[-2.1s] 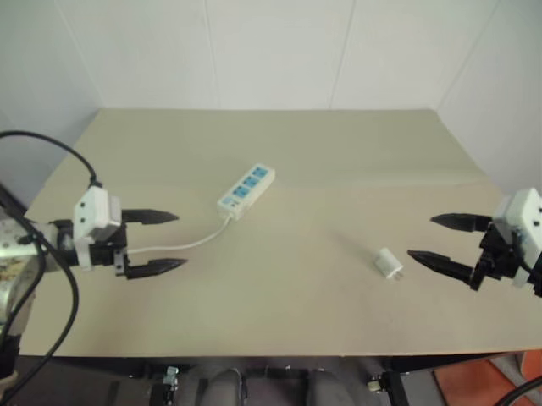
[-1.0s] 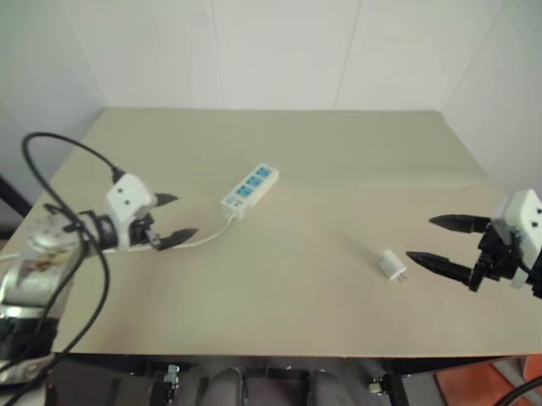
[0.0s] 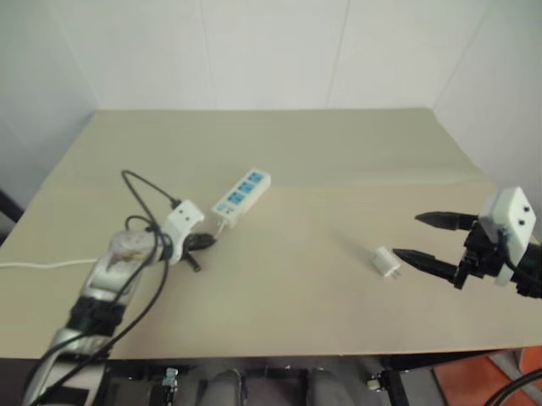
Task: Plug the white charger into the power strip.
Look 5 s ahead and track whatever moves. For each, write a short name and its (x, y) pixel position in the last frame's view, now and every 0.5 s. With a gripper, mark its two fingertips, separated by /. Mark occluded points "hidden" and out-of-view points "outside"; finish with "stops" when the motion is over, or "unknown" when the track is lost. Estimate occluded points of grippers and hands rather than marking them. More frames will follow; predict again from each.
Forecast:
white power strip with blue sockets: (241, 197) (242, 223) (244, 239) (242, 239) (245, 240) (265, 250) (289, 266) (290, 269) stops
white charger: (386, 262) (390, 264) (393, 265) (391, 265) (393, 265) stops
left gripper: (212, 238)/(216, 241) (208, 236)/(216, 254) (214, 221)/(227, 254) (222, 228)/(238, 258) (222, 237)/(238, 264) (240, 242)/(251, 271) (262, 250)/(267, 283) stops
right gripper: (415, 217)/(392, 250) (412, 217)/(390, 249) (409, 216)/(387, 248) (408, 213)/(385, 245) (407, 210)/(384, 243) (407, 204)/(385, 236) (404, 203)/(385, 230) (395, 217)/(382, 233) (393, 237)/(382, 247) (393, 249)/(375, 263) (395, 258)/(371, 274)

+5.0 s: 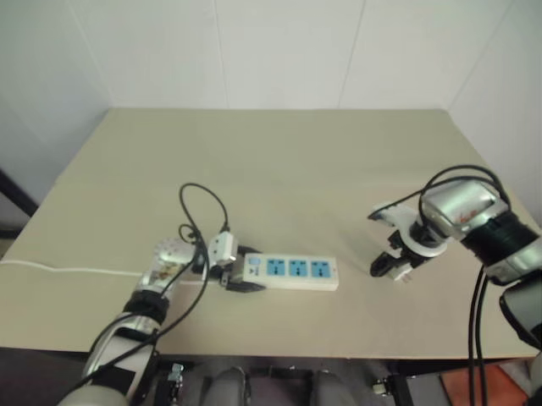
white charger: (397, 266) (361, 253) (316, 237) (271, 221) (270, 253) (267, 252) (267, 252) (266, 253) (267, 256) (268, 258) (273, 261)
right gripper: (395, 258)/(371, 274) (357, 246)/(338, 260) (310, 229)/(297, 241) (263, 212)/(257, 223) (264, 243)/(258, 258) (260, 241)/(255, 256) (261, 242)/(255, 256) (260, 243)/(254, 257) (261, 246)/(255, 261) (261, 248)/(256, 262) (267, 251)/(262, 266)

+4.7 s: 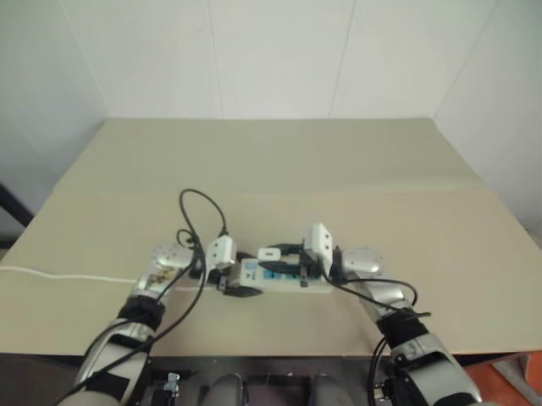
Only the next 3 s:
left gripper: (259, 258)/(263, 293) (263, 261)/(267, 295) (262, 262)/(266, 296) (261, 262)/(264, 296) (259, 263)/(263, 297) (258, 263)/(261, 298) (226, 250)/(226, 289)
right gripper: (263, 249)/(257, 263) (269, 252)/(264, 267) (269, 253)/(264, 268) (269, 254)/(263, 270) (267, 253)/(262, 269) (279, 251)/(274, 277) (346, 249)/(336, 282)

